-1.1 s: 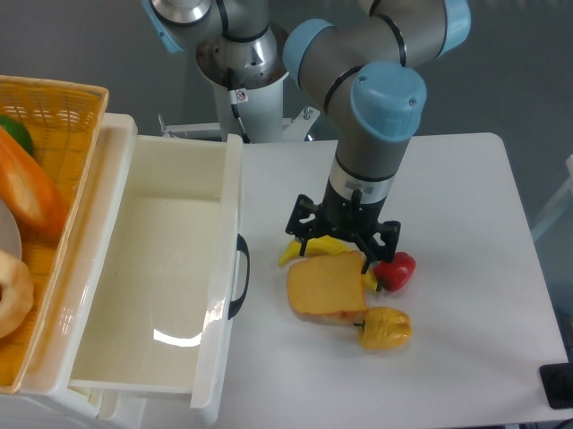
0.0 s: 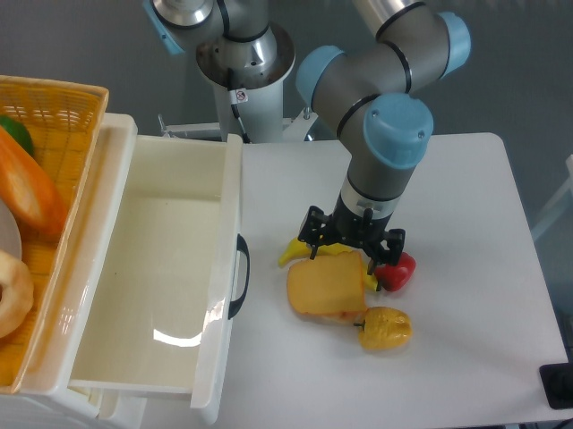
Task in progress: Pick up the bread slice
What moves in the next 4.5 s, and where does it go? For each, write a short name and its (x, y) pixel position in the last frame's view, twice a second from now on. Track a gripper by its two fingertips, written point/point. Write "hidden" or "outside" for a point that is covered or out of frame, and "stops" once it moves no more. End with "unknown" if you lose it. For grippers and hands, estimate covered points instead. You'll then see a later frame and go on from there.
bread slice: (327, 285) (327, 285) (327, 285) (327, 285) (327, 285) (325, 285) (321, 285) (319, 282) (318, 275) (318, 269)
gripper: (368, 269)/(316, 255) (365, 269)/(317, 256) (374, 275)/(327, 265) (394, 282)/(347, 273) (381, 284)/(336, 274) (370, 287)/(333, 278) (356, 285)/(345, 282) (347, 284)/(347, 284) (349, 284)/(349, 284) (345, 262)/(345, 262)

